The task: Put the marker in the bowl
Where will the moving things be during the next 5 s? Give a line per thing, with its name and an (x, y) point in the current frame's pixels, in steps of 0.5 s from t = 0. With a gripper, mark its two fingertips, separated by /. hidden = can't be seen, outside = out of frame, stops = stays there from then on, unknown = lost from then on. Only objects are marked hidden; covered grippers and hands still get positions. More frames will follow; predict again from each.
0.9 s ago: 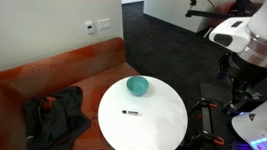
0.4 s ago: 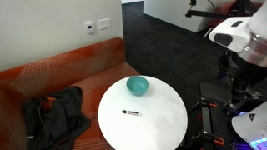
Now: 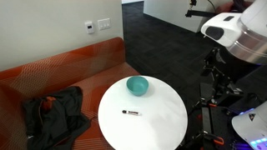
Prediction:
gripper: (202, 76)/(208, 101) (174, 76)/(175, 97) (156, 82)/(155, 99) (150, 85)/(150, 101) (149, 88)/(149, 103) (144, 95)/(143, 109) (139, 100)/(138, 114) (137, 103)/(135, 116) (133, 104)/(131, 117) (129, 104)/(126, 116) (127, 107)/(125, 115)

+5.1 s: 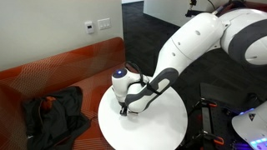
white marker with black cap: (132, 113) (131, 113) (130, 110) (132, 100) (135, 92) (134, 88) (133, 83) (136, 81) (137, 83) (136, 86) (137, 87)
gripper: (127, 107)/(125, 115) (126, 110)/(125, 112) (125, 109)/(124, 111) (126, 97)/(124, 99) (132, 86)/(130, 88) (131, 83)/(128, 84) (132, 78)/(129, 78) (136, 75)/(134, 75) (139, 78)/(137, 78) (140, 79)/(134, 80) (139, 74)/(127, 75)

